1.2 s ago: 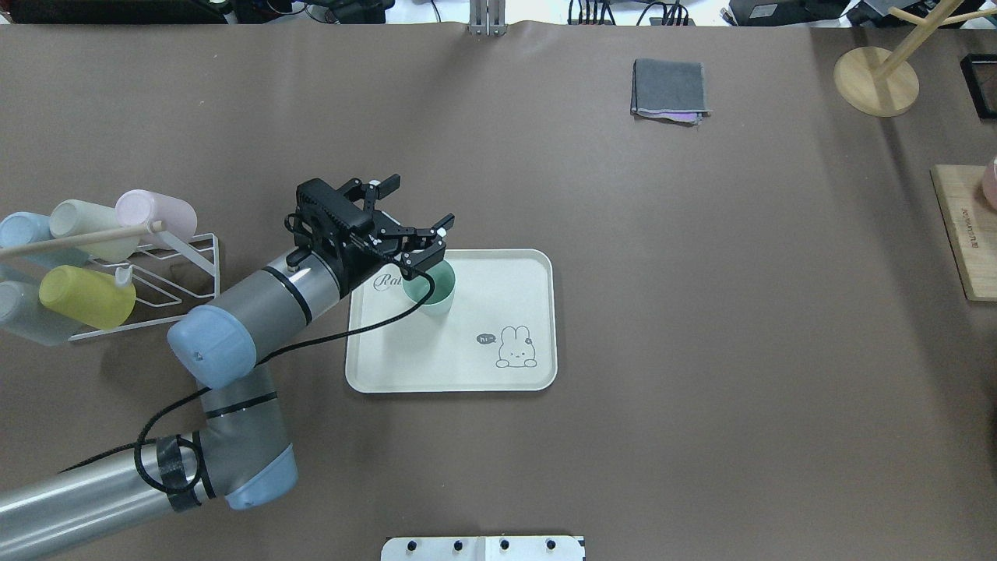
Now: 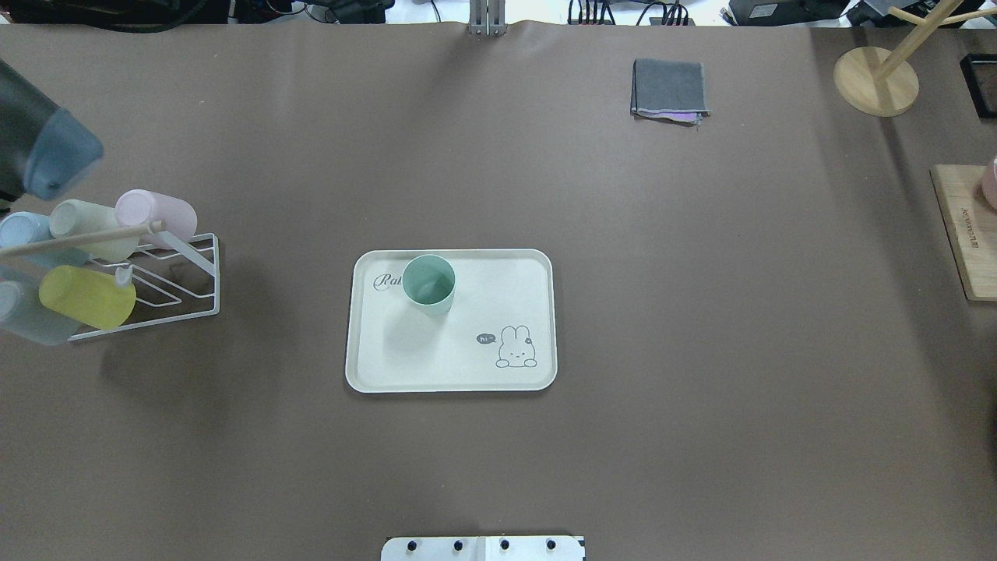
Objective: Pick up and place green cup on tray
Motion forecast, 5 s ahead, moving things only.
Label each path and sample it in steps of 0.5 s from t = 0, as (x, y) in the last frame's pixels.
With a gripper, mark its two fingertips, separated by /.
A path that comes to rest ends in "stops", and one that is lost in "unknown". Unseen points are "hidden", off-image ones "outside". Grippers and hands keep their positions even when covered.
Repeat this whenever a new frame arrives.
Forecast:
robot's left gripper: outside/(243, 17) outside outside outside outside outside outside outside outside outside outside

